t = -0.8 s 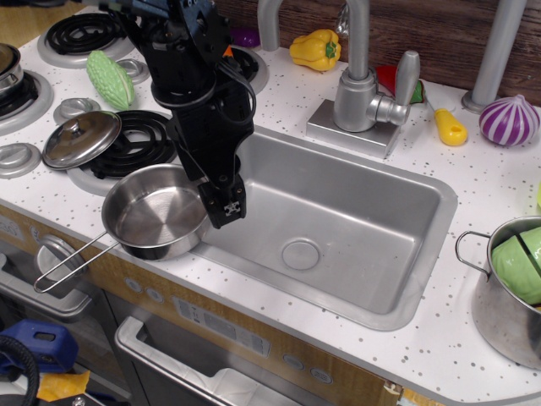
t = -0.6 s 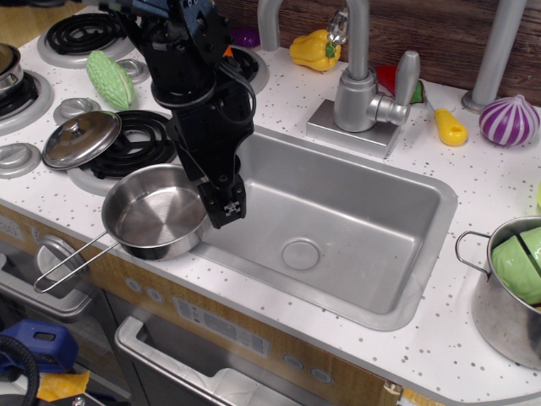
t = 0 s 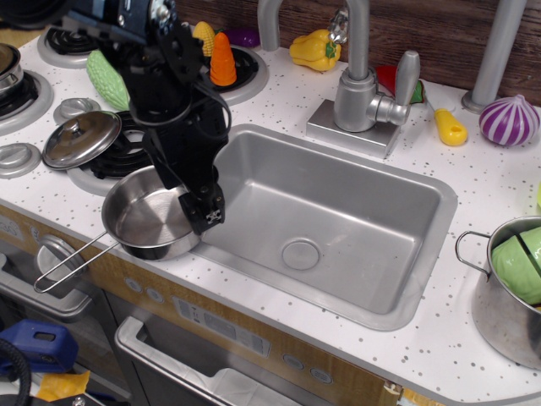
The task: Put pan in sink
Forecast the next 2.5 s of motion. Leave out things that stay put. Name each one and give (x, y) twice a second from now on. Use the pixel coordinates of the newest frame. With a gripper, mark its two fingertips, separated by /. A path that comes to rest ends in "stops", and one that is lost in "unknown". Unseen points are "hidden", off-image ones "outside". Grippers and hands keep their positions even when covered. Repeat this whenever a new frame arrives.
small steel pan with wire handle: (153, 215) (153, 215) (153, 215) (152, 214) (168, 201) (184, 189)
black robot gripper: (206, 228)/(203, 191) (192, 247)/(183, 212) (194, 257)/(179, 224) (194, 251)/(184, 236) (205, 238)/(199, 228) (217, 228)/(211, 217)

